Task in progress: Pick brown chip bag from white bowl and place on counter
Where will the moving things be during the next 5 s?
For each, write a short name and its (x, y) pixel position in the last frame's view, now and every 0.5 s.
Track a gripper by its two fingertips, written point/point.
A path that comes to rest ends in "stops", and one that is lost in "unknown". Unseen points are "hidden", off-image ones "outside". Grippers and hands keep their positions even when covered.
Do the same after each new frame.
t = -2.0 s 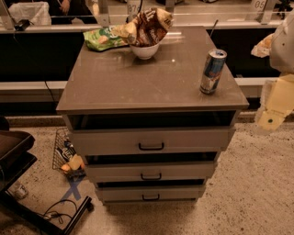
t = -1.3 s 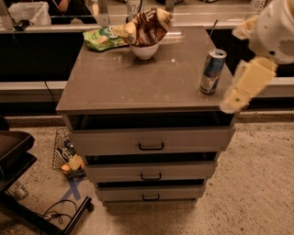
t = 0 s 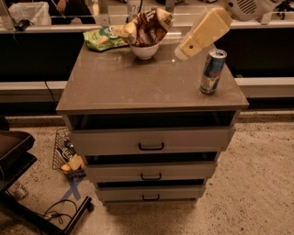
brown chip bag: (144, 28) (144, 28) (144, 28) (144, 28) (144, 28) (144, 28) (144, 28) (144, 28) (143, 28) (141, 29) (136, 29)
white bowl: (145, 47) (145, 47) (145, 47) (145, 47) (145, 47) (145, 47) (145, 47) (145, 47) (145, 47) (143, 47) (138, 47)
robot gripper: (181, 58)/(176, 51) (175, 46)/(172, 39) (172, 27)/(170, 21) (167, 19)/(165, 13) (162, 22)/(161, 16) (155, 27)/(154, 20) (147, 32)/(147, 24) (142, 36)/(142, 28) (138, 40)/(138, 31) (135, 42)/(135, 33) (134, 41)/(134, 33)

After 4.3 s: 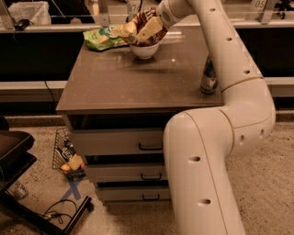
brown chip bag: (143, 28) (138, 29) (133, 29) (130, 29) (130, 29) (127, 23) (125, 16) (123, 7) (122, 2) (121, 0) (118, 0)
white bowl: (145, 47) (140, 47) (135, 47) (131, 46) stops
robot gripper: (136, 42)/(136, 33) (134, 41)/(134, 33) (133, 40)/(133, 32) (132, 39)/(131, 33) (132, 38)/(131, 35) (129, 26)/(129, 23) (128, 14)/(127, 11) (127, 7)/(126, 4) outside outside outside

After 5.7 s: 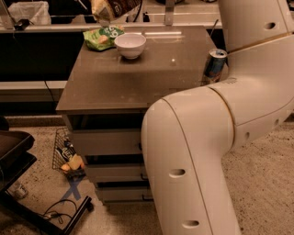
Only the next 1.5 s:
brown chip bag: (117, 1) (120, 9) (119, 18) (116, 12)
robot gripper: outside outside (124, 10)/(123, 7) (120, 4)/(120, 2)

